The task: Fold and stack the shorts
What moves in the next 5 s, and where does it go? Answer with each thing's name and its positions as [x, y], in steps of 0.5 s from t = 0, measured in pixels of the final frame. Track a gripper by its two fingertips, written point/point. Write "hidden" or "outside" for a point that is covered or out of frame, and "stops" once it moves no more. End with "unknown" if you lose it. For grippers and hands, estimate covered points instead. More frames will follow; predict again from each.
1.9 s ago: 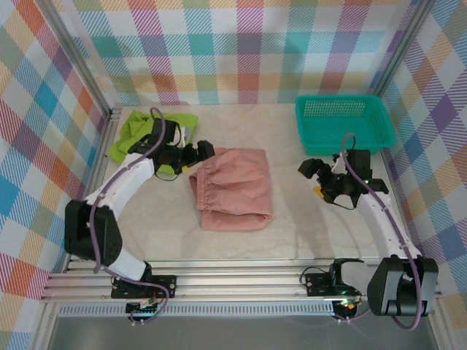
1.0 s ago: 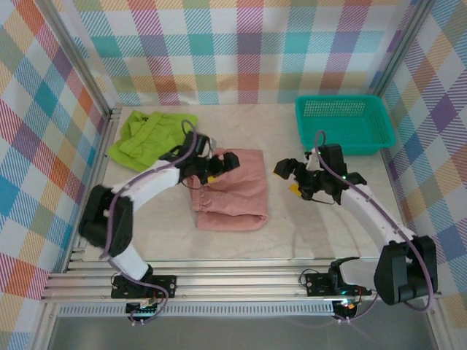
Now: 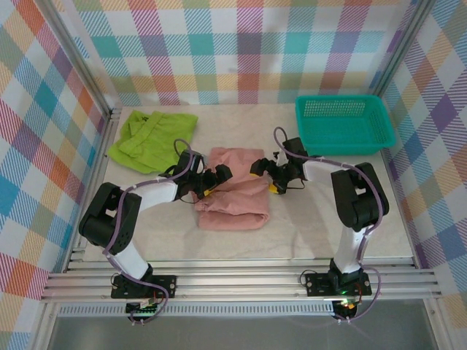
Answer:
pink shorts: [233, 190] [233, 188] [233, 188] [239, 185] [246, 182] [250, 181] [251, 180] [258, 179] [262, 156] [262, 147] [255, 142]
lime green shorts: [153, 141] [153, 141] [153, 141] [153, 141] [153, 141] [153, 141] [158, 151] [188, 166] [185, 166] [193, 173] [202, 179]
robot's left gripper: [214, 189]/[231, 177] [214, 188]/[231, 176] [214, 188]/[231, 176] [194, 171]/[212, 158] [167, 145]/[186, 131] [165, 156]/[182, 142] [175, 172]/[191, 158] [198, 180]/[215, 165] [157, 161]/[173, 143] [173, 182]/[189, 166] [193, 197]/[210, 182]
robot's right gripper: [250, 175]/[265, 187] [245, 173]/[258, 186] [244, 179]/[253, 186] [253, 177]/[253, 178] [258, 158]/[259, 158] [261, 163]/[262, 163] [260, 161]/[261, 162] [261, 155]/[262, 156] [257, 130]/[258, 130] [256, 116]/[257, 117] [251, 106]/[252, 107]

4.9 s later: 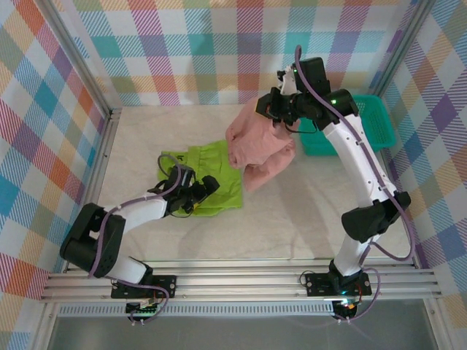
pink shorts: [260, 144] [227, 139] [177, 150] [175, 171] [181, 171] [181, 171] [180, 171] [179, 170] [186, 170] [197, 172] [206, 173]
lime green shorts: [201, 179] [202, 179] [202, 179] [202, 179] [204, 179] [204, 179] [204, 179] [204, 179] [207, 180] [211, 181] [214, 182]
robot's left gripper: [198, 200]/[215, 186] [153, 177]/[167, 158] [141, 185]/[157, 165] [137, 185]/[154, 165] [144, 196]/[161, 176] [142, 190]/[155, 170] [145, 189]/[157, 170] [145, 187]/[157, 168] [142, 168]/[151, 148] [141, 164]/[151, 145] [164, 171]/[176, 154]
robot's right gripper: [255, 110]/[256, 111] [223, 110]/[224, 110] [162, 118]/[162, 119] [189, 150]/[190, 151] [205, 155]/[216, 163] [197, 154]/[211, 161] [188, 159]/[201, 165] [190, 163]/[192, 164] [182, 141]/[182, 141] [194, 148]/[195, 148] [219, 179]/[234, 185]

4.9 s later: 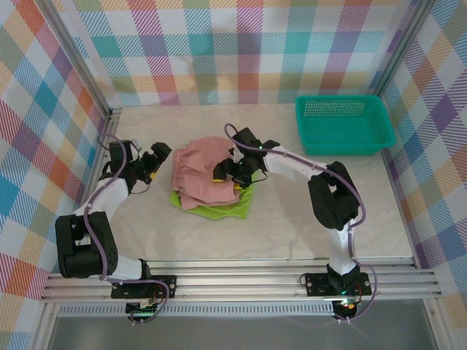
pink shorts: [206, 173] [207, 172] [209, 170] [212, 170] [216, 170] [217, 170] [217, 171] [216, 174] [219, 176] [220, 177] [202, 167]
lime green shorts: [214, 182] [215, 182] [216, 181] [217, 181] [218, 181] [218, 181] [218, 182] [220, 184] [221, 186] [222, 186] [201, 175]
robot's left gripper: [158, 169]/[170, 151] [176, 173]/[192, 158] [191, 190]/[208, 176] [196, 189]/[213, 177] [194, 183]/[213, 170] [192, 178]/[210, 165] [192, 179]/[210, 167] [192, 175]/[210, 162] [190, 163]/[209, 150] [187, 160]/[206, 148] [182, 164]/[202, 152]
robot's right gripper: [216, 180]/[230, 185] [222, 155]/[237, 165] [223, 156]/[234, 162] [235, 149]/[240, 150] [242, 160]/[257, 166] [228, 191]/[243, 193] [227, 189]/[228, 190] [234, 211]/[240, 214] [235, 192]/[256, 199] [245, 182]/[266, 191] [227, 168]/[237, 174]

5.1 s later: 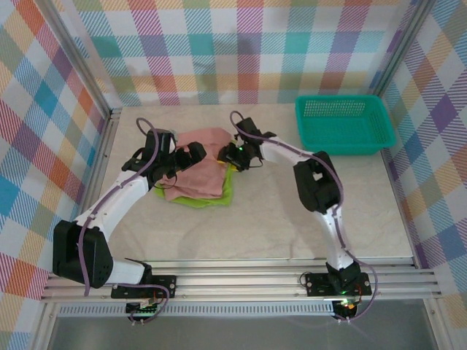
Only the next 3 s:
pink shorts: [197, 164] [177, 155] [173, 149] [169, 142] [166, 136] stops
lime green shorts: [196, 172] [178, 160] [175, 153] [172, 147] [169, 142] stops
robot's left gripper: [181, 165]/[201, 152] [170, 161]/[190, 147] [163, 160]/[179, 144] [159, 143]/[176, 129] [142, 130]/[165, 120] [137, 181]/[162, 174] [139, 179]/[165, 174]
robot's right gripper: [219, 162]/[228, 167] [195, 142]/[207, 149] [218, 121]/[236, 128] [248, 152]/[269, 158] [281, 155]/[304, 160] [312, 172]/[337, 177] [309, 170]/[333, 170]

